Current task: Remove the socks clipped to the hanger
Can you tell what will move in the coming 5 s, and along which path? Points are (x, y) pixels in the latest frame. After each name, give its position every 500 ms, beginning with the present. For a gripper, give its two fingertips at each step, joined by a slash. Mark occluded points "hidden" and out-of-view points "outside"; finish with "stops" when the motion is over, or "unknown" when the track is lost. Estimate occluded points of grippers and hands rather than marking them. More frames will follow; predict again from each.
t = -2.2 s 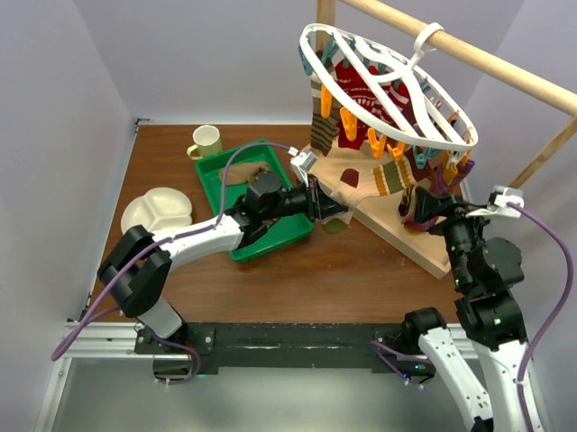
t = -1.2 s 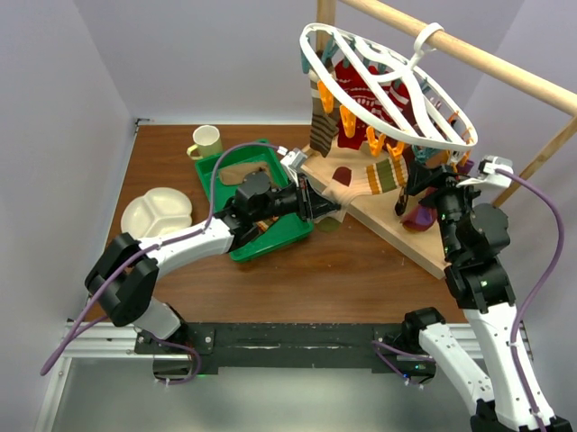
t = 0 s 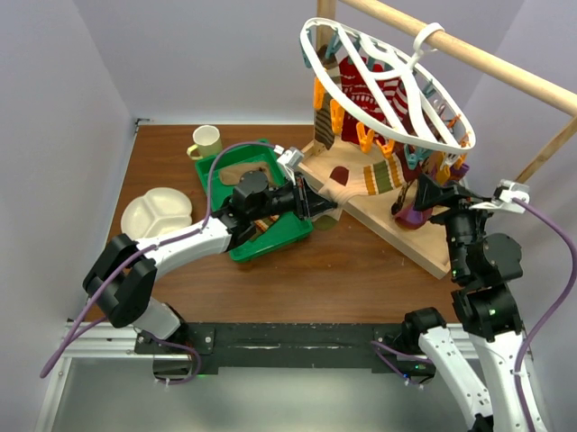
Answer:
beige sock with orange and green stripes: (363, 183) (362, 184) (362, 185) (362, 185) (337, 207) (320, 219) (311, 203) (285, 189) (263, 192) (260, 197) (260, 197)
maroon sock with purple toe: (426, 195) (419, 193) (421, 194) (423, 196) (427, 198) (435, 196) (442, 189) stops
maroon sock with orange toe: (436, 196) (431, 203) (432, 203) (433, 202) (436, 200) (444, 195) (451, 189) stops
white round clip hanger: (388, 89) (387, 87) (387, 88) (388, 88) (390, 91) (392, 93) (394, 95) stops
robot's left gripper: (335, 204)/(335, 204) (335, 204)/(335, 204) (335, 204)/(335, 204) (336, 205)/(336, 205) (336, 206)/(336, 206) (336, 206)/(336, 206) (326, 197)/(326, 197) (291, 163)/(291, 163) (253, 190)/(275, 184) (239, 168)/(263, 164) (290, 182)/(312, 186)
robot's right gripper: (422, 173)/(450, 179) (409, 159)/(436, 164) (407, 155)/(432, 159) (410, 144)/(430, 148) (421, 143)/(426, 145) (414, 147)/(440, 154) (415, 168)/(443, 176) (403, 188)/(429, 197) (397, 194)/(424, 203) (397, 194)/(425, 203) (413, 193)/(441, 202)

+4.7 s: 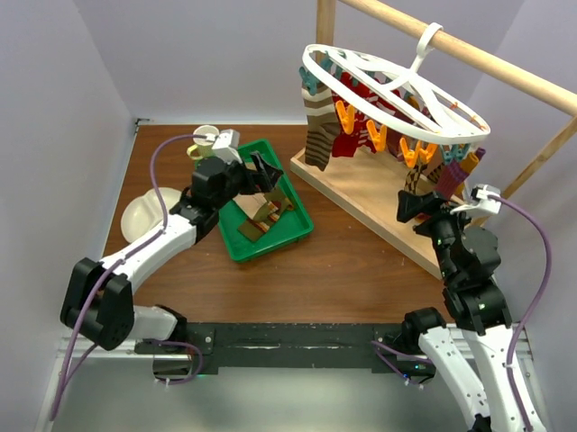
maroon sock with purple toe: (445, 185) (441, 186) (441, 186) (442, 187) (443, 186) (434, 193) (420, 190) (399, 185) (384, 183) (380, 186) (378, 187)
maroon sock with orange toe: (453, 186) (452, 187) (452, 187) (452, 187) (453, 186) (450, 187) (448, 187) (435, 195) (428, 203) stops
robot's left gripper: (258, 173)/(281, 172) (323, 197)/(342, 204) (382, 199)/(397, 214) (417, 207)/(431, 225) (426, 197)/(434, 203) (417, 214)/(417, 214) (396, 207)/(396, 207) (362, 195)/(362, 195) (344, 190)/(344, 190) (339, 194)/(339, 194) (338, 197)/(338, 197)
robot's right gripper: (402, 191)/(430, 199) (428, 193)/(456, 204) (430, 180)/(459, 191) (434, 174)/(462, 185) (435, 174)/(464, 185) (440, 177)/(472, 189) (446, 181)/(480, 196) (442, 182)/(476, 198) (441, 184)/(474, 200) (436, 184)/(467, 199) (432, 170)/(461, 188)

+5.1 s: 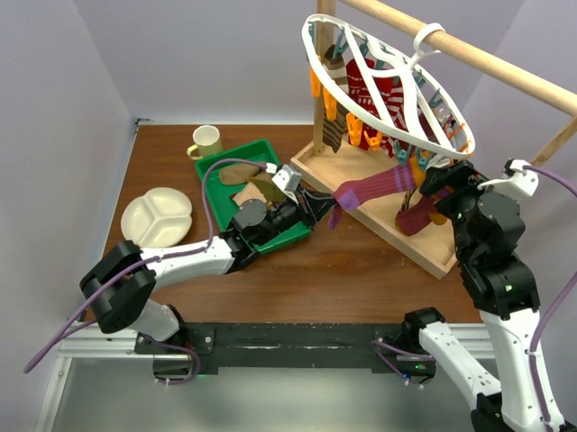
maroon sock with purple toe: (378, 187) (377, 187) (377, 188) (378, 190) (349, 194) (320, 199) (296, 179) (272, 177) (277, 179) stops
maroon sock with orange toe: (427, 206) (427, 207) (427, 207) (428, 207) (433, 204) (437, 201) (444, 193) (450, 188) stops
white round clip hanger: (389, 89) (389, 89) (389, 89) (389, 90) (391, 92) (392, 93) (395, 95) stops
robot's left gripper: (338, 197)/(338, 197) (338, 197)/(338, 197) (339, 198)/(339, 198) (339, 198)/(339, 198) (337, 196)/(337, 196) (328, 188)/(328, 188) (288, 160)/(288, 160) (248, 162)/(269, 160) (234, 154)/(258, 150) (316, 183)/(335, 192) (384, 198)/(396, 211)
robot's right gripper: (432, 168)/(460, 186) (438, 159)/(462, 178) (434, 154)/(454, 172) (443, 157)/(445, 159) (432, 148)/(453, 167) (435, 158)/(460, 179) (432, 182)/(459, 201) (425, 196)/(453, 215) (426, 197)/(454, 215) (435, 193)/(464, 212) (441, 193)/(470, 212)

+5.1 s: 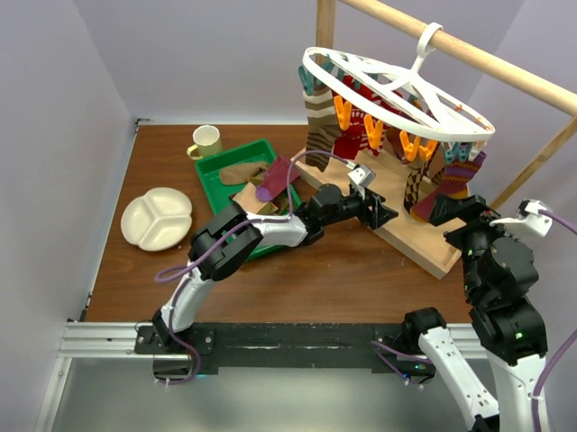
maroon sock with orange toe: (450, 187) (451, 186) (453, 186) (453, 187) (450, 190) (448, 192) (434, 192) (419, 190) (400, 185) (383, 182) (367, 179)
white round clip hanger: (398, 97) (398, 97) (398, 97) (398, 97) (397, 96) (395, 96) (399, 97) (397, 97) (394, 94) (392, 92) (389, 89)
robot's left gripper: (385, 200)/(398, 213) (411, 203)/(422, 218) (419, 204)/(431, 217) (418, 204)/(433, 216) (417, 206)/(428, 215) (426, 218)/(426, 218) (416, 221)/(416, 221) (389, 220)/(389, 221) (358, 205)/(358, 205) (333, 192)/(333, 192) (319, 185)/(319, 185)
robot's right gripper: (441, 193)/(470, 212) (435, 192)/(465, 210) (432, 193)/(462, 209) (430, 194)/(460, 209) (428, 194)/(458, 209) (428, 194)/(458, 209) (430, 195)/(461, 210) (438, 197)/(471, 214) (431, 203)/(464, 220) (421, 199)/(452, 214) (420, 191)/(450, 204)

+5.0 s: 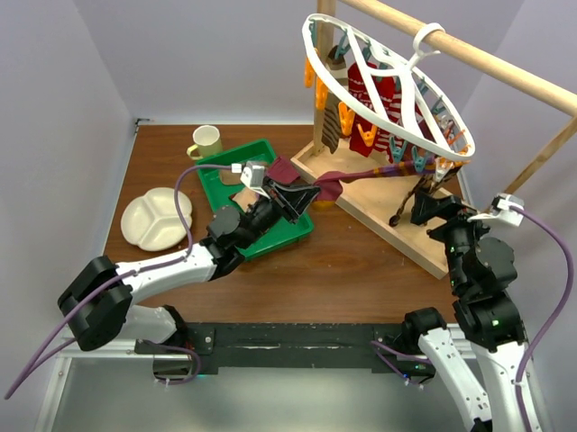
maroon sock with orange toe: (365, 178) (368, 182) (369, 188) (372, 193) (382, 189) (391, 186) (387, 190) (384, 192) stops
robot's left gripper: (318, 186)/(319, 186) (324, 188)/(324, 188) (327, 199)/(328, 199) (331, 206)/(331, 206) (340, 202)/(340, 202) (347, 199)/(347, 199) (347, 196)/(348, 197) (343, 192)/(352, 201) (362, 180)/(379, 195) (371, 185)/(390, 199) (385, 189)/(385, 189)
robot's right gripper: (419, 191)/(449, 203) (399, 183)/(427, 189) (391, 179)/(418, 181) (401, 176)/(406, 177) (413, 172)/(413, 172) (424, 167)/(424, 167) (404, 166)/(404, 166) (386, 165)/(386, 165) (385, 164)/(385, 164) (384, 165)/(384, 165) (384, 167)/(396, 167)

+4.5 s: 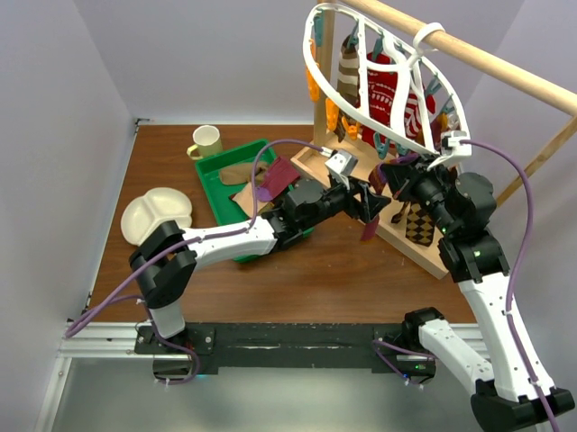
maroon sock with orange toe: (379, 192) (381, 192) (383, 193) (383, 191) (382, 193) (380, 193) (375, 188) (371, 184) stops
robot's left gripper: (370, 184)/(390, 198) (384, 188)/(384, 188) (387, 192)/(387, 192) (386, 189)/(386, 189) (387, 192)/(387, 192) (381, 191)/(381, 191) (376, 190)/(376, 190) (370, 180)/(370, 180) (365, 178)/(365, 178) stops
robot's right gripper: (384, 165)/(384, 165) (384, 166)/(393, 166) (409, 188)/(437, 194) (454, 202)/(476, 215) (451, 185)/(471, 195) (436, 186)/(461, 197) (414, 182)/(440, 188) (406, 187)/(430, 190) (422, 184)/(442, 189) (431, 174)/(455, 178) (415, 176)/(438, 178)

